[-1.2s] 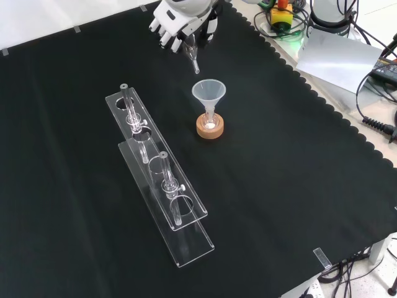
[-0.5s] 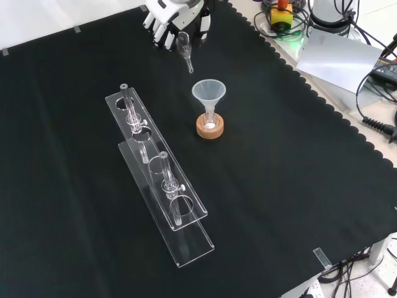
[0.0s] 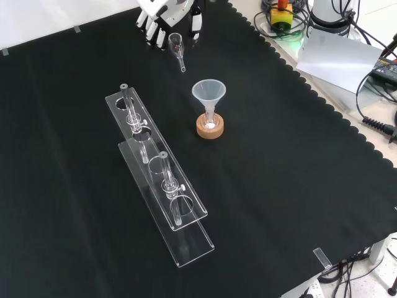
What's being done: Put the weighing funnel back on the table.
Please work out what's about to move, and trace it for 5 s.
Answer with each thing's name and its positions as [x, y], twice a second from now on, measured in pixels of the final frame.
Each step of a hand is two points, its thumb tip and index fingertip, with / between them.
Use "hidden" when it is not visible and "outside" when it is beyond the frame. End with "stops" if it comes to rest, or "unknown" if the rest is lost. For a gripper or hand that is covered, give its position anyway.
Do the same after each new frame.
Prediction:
glass weighing funnel: [177, 50] [170, 57] [164, 66] [162, 79] [159, 92] [160, 101] [161, 110] [160, 113] stops
white robot hand: [192, 46]/[165, 50] [184, 53]/[157, 55] [177, 62]/[151, 64] [174, 76]/[149, 78] [171, 90]/[148, 92] [170, 98]/[149, 101] [170, 107]/[150, 110] [169, 110]/[149, 112] stops

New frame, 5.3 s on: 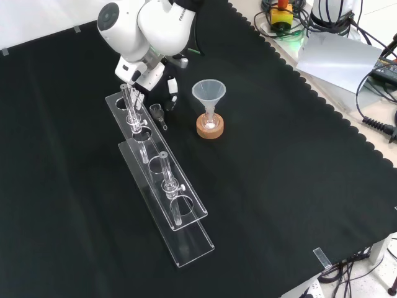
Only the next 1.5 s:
white robot hand: [168, 109]/[146, 111] [171, 103]/[141, 105] [172, 90]/[138, 94] [173, 79]/[136, 84]

